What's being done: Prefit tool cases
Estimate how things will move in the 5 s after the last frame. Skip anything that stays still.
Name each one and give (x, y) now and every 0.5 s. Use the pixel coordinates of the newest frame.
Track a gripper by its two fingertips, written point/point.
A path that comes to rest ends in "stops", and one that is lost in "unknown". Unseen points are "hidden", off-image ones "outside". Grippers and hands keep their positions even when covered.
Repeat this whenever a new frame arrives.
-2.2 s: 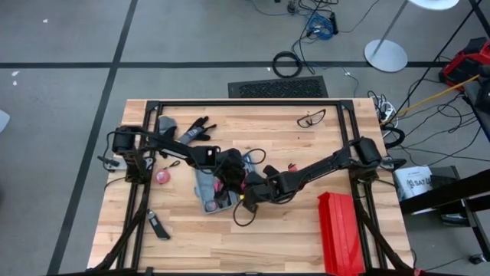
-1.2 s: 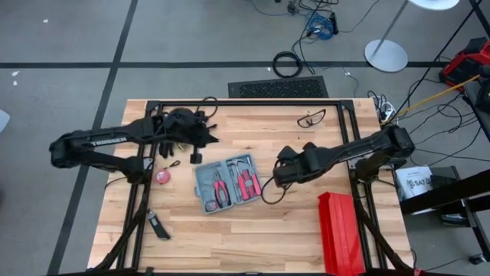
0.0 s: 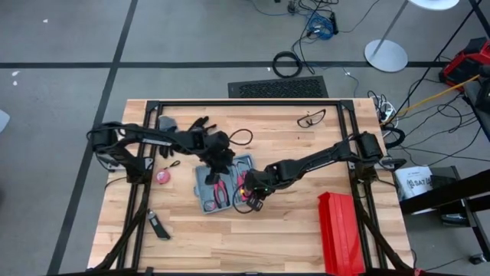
robot's left gripper: (228, 174)/(228, 174) (230, 181)/(230, 181) (232, 182)/(232, 182) (233, 188)/(233, 188) (233, 189)/(233, 189) (233, 189)/(233, 189) (233, 189)/(233, 189) (233, 189)/(233, 189) (235, 186)/(235, 186) (232, 159)/(232, 159) (209, 124)/(209, 124)
robot's right gripper: (254, 194)/(254, 194) (251, 193)/(251, 193) (249, 190)/(249, 190) (250, 194)/(250, 194) (253, 191)/(253, 191) (254, 195)/(254, 195) (254, 194)/(254, 194) (254, 196)/(254, 196) (261, 178)/(261, 178) (290, 162)/(290, 162) (305, 144)/(305, 144)

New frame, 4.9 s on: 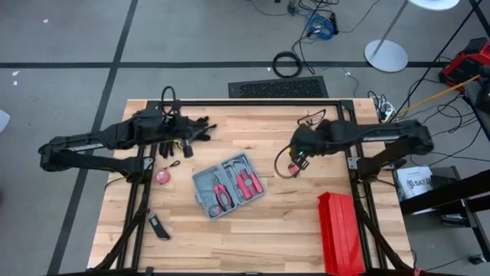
pink hex key set: (292, 169) (292, 169) (292, 169) hidden hidden (247, 172) (211, 188) (203, 188) hidden hidden hidden
robot's left gripper: (210, 126)/(210, 126) (211, 124)/(211, 124) (212, 129)/(212, 129) (217, 138)/(217, 138) (220, 139)/(220, 139) (220, 151)/(220, 151) (206, 138)/(206, 138) (199, 147)/(199, 147) (199, 168)/(199, 168) (203, 174)/(203, 174) (205, 173)/(205, 173)
robot's right gripper: (305, 145)/(305, 145) (308, 157)/(309, 156) (297, 163)/(301, 158) (293, 171)/(298, 164) (291, 167)/(291, 167) (249, 176)/(249, 175) (208, 191)/(208, 190) (202, 193)/(202, 192) (202, 199)/(202, 199) (205, 204)/(205, 203) (204, 207)/(204, 206)

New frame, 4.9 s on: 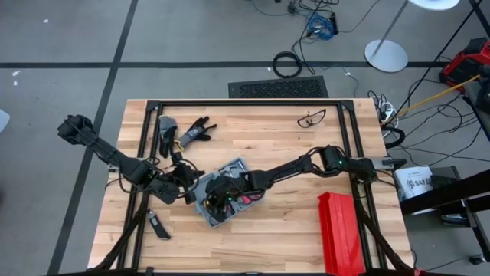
pink hex key set: hidden hidden (201, 211) (203, 211) (204, 211) (204, 211) (204, 211) (204, 211) (206, 210) (210, 207) (211, 206)
robot's left gripper: (205, 173)/(205, 173) (205, 173)/(205, 173) (206, 172)/(206, 172) (206, 182)/(206, 182) (207, 196)/(206, 204) (202, 206)/(199, 215) (201, 208)/(198, 217) (204, 209)/(201, 217) (204, 213)/(203, 217) (209, 215)/(209, 216) (210, 205)/(210, 206)
robot's right gripper: (204, 206)/(204, 206) (202, 208)/(203, 205) (202, 206)/(202, 202) (212, 197)/(212, 193) (256, 175)/(256, 171) (278, 174)/(279, 170) (277, 176)/(278, 172) stops

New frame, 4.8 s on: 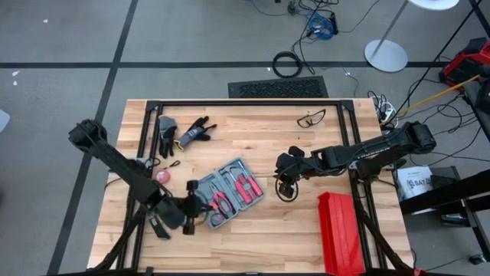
robot's left gripper: (212, 209)/(212, 209) (208, 205)/(208, 206) (206, 206)/(206, 206) (206, 206)/(206, 206) (206, 205)/(207, 205) (205, 204)/(206, 204) (206, 201)/(206, 202) (205, 202)/(208, 202) (204, 204)/(208, 203) (212, 201)/(214, 201) (196, 190)/(200, 194)
robot's right gripper: (274, 176)/(275, 172) (274, 176)/(275, 172) (270, 176)/(271, 172) (269, 177)/(269, 173) (266, 181)/(267, 178) (265, 181)/(266, 177) (265, 181)/(265, 177) (263, 181)/(264, 177) (263, 181)/(263, 177) (243, 203)/(242, 200) (215, 213)/(215, 213)

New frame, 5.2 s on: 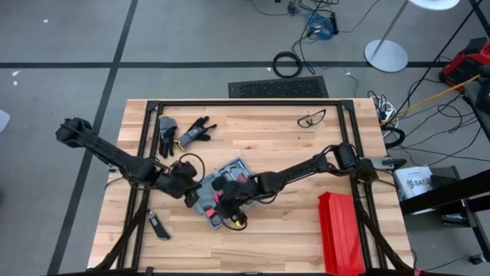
robot's left gripper: (201, 187)/(202, 188) (201, 187)/(201, 187) (202, 188)/(202, 188) (203, 190)/(203, 190) (205, 191)/(205, 191) (205, 192)/(205, 192) (204, 192)/(204, 192) (211, 199)/(211, 199) (202, 212)/(202, 212) (206, 217)/(206, 217) (209, 216)/(209, 216)
robot's right gripper: (214, 209)/(214, 209) (217, 220)/(217, 220) (213, 220)/(213, 220) (215, 220)/(215, 220) (212, 212)/(212, 212) (205, 210)/(205, 210) (215, 211)/(215, 211) (213, 207)/(213, 207) (218, 208)/(218, 208) (218, 210)/(218, 210) (216, 214)/(216, 214)

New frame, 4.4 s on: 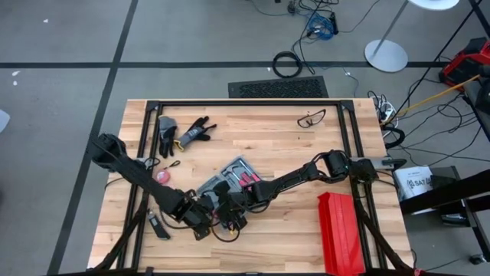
robot's left gripper: (205, 218)/(205, 218) (208, 215)/(208, 215) (215, 208)/(215, 208) (218, 203)/(218, 203) (218, 205)/(218, 205) (217, 201)/(217, 201) (217, 198)/(217, 198) (207, 196)/(207, 196) (209, 198)/(209, 198) (205, 220)/(205, 220) (208, 213)/(208, 213)
robot's right gripper: (218, 210)/(218, 210) (216, 214)/(216, 214) (215, 214)/(215, 214) (212, 206)/(212, 206) (213, 209)/(213, 209) (216, 213)/(214, 207) (220, 218)/(216, 212) (223, 200)/(222, 196) (217, 196)/(217, 196) (213, 201)/(213, 201) (215, 218)/(215, 218)

